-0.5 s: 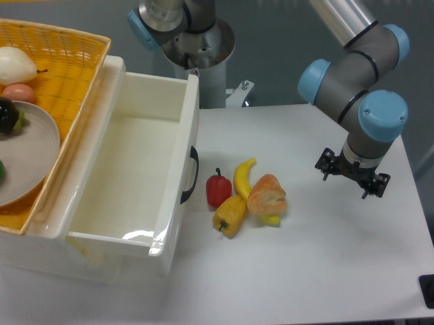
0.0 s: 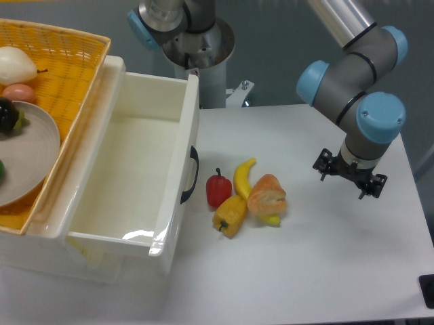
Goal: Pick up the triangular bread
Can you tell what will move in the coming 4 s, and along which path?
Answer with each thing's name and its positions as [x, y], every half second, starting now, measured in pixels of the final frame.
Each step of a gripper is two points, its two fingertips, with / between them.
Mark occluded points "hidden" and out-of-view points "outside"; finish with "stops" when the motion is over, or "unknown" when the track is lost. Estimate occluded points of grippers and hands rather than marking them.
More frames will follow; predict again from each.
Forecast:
triangular bread: [267, 196] [267, 196] [267, 196] [267, 196] [269, 198] [276, 196] [303, 193] [330, 190] [344, 188]
gripper: [359, 198]/[323, 181] [340, 198]/[306, 180] [299, 198]/[266, 182] [287, 198]/[257, 181] [274, 195]/[266, 190] [276, 189]/[276, 189] [310, 180]/[310, 180] [344, 180]/[344, 180] [348, 181]/[348, 181]

